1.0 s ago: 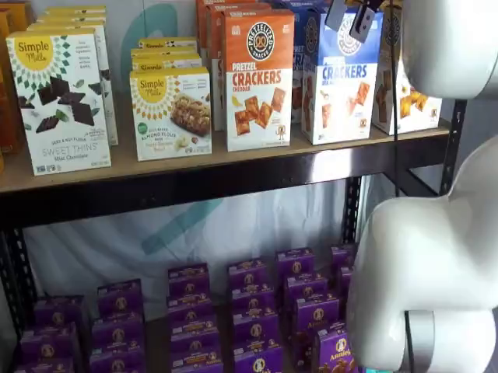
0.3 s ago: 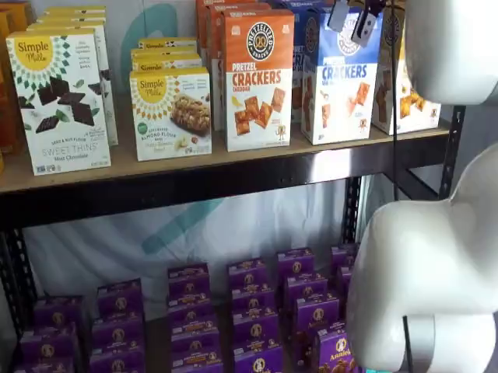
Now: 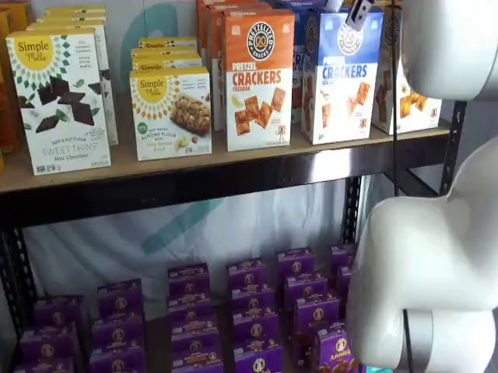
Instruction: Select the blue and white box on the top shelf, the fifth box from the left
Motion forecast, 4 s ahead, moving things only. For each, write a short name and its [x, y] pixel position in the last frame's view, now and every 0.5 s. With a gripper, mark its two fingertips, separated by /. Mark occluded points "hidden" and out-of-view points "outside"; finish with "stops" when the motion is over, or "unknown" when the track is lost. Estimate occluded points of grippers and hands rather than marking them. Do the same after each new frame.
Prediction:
robot gripper: [331, 11]/[353, 28] [327, 5]/[345, 20] [330, 14]/[346, 28] [333, 22]/[348, 36] [336, 26]/[352, 41] [337, 29]/[352, 43] [336, 30]/[350, 45] [336, 31]/[347, 46] [340, 29]/[351, 43]

